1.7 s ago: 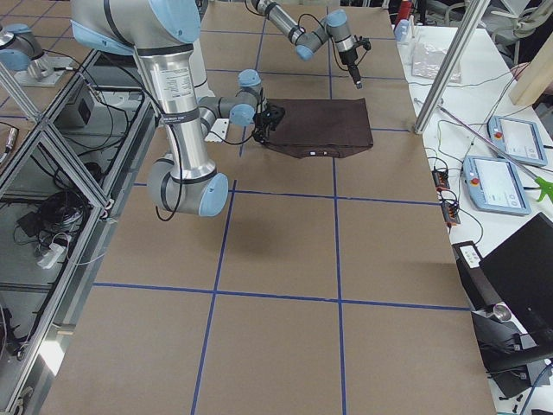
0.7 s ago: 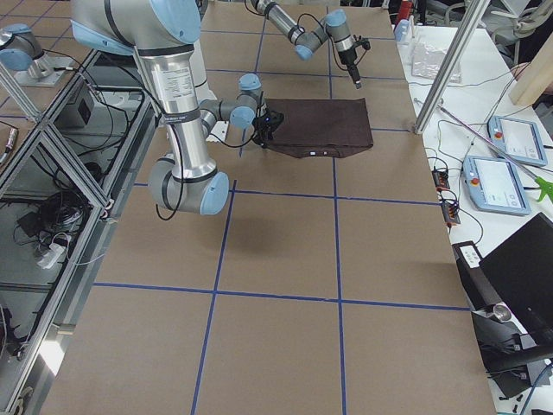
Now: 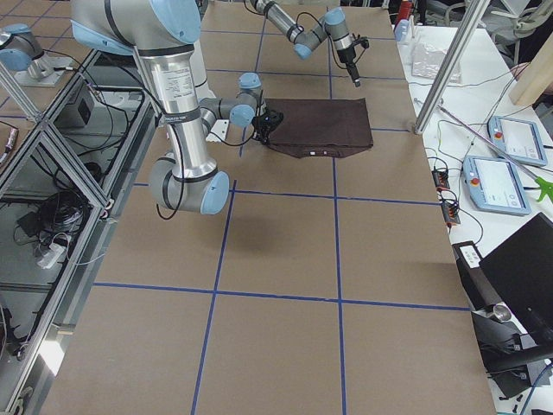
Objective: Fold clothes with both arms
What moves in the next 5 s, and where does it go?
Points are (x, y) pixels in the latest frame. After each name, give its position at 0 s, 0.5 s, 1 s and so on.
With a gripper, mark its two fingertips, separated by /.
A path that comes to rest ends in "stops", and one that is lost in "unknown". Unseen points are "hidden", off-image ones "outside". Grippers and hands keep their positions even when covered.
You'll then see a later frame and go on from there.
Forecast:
dark brown shirt: (317, 127) (316, 127) (316, 127) (315, 127) (314, 127) (314, 127) (310, 127) (305, 126) (307, 126) (310, 126) (315, 125)
robot's left gripper: (354, 83)/(357, 87) (352, 81)/(355, 85) (332, 81)/(336, 83) (283, 91)/(287, 94) (263, 99)/(267, 103) (263, 101)/(265, 103) (263, 98)/(263, 98) (254, 81)/(254, 81) (279, 76)/(279, 76) (303, 78)/(303, 78) (330, 88)/(330, 88)
robot's right gripper: (267, 144)/(267, 144) (267, 139)/(267, 139) (266, 134)/(266, 134) (264, 133)/(264, 133) (263, 132)/(263, 132) (263, 132)/(263, 132) (261, 131)/(261, 131) (252, 119)/(251, 119) (275, 117)/(275, 117) (299, 121)/(299, 121) (328, 130)/(328, 130)

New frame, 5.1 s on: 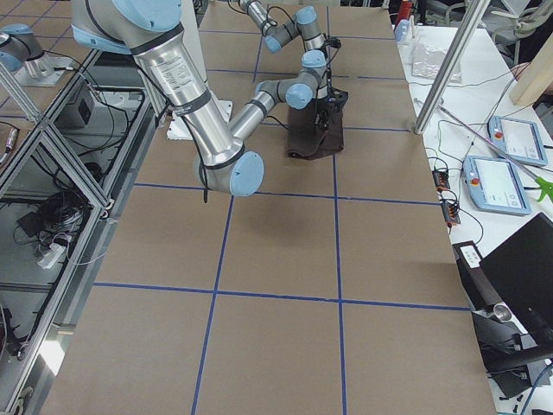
robot's left gripper: (337, 91)/(337, 91) (357, 82)/(360, 84) (350, 58)/(350, 61) (351, 13)/(348, 17) outside/(338, 2) outside outside outside stops
robot's right gripper: (337, 132)/(336, 133) (372, 128)/(365, 142) (374, 147)/(368, 165) (379, 191)/(379, 215) (371, 209)/(375, 236) (351, 219)/(354, 246) (328, 232)/(329, 259) (317, 236)/(317, 263) (316, 233)/(316, 260) (311, 225)/(310, 253) (309, 217)/(309, 245)

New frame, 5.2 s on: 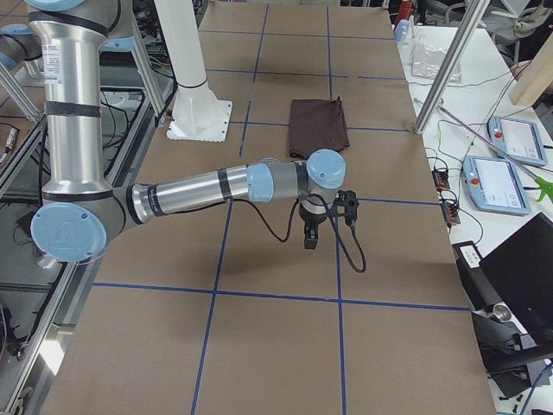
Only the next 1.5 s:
robot's right gripper: (308, 216)/(308, 244) (304, 230)/(304, 257) (296, 240)/(295, 267) (293, 237)/(291, 265)

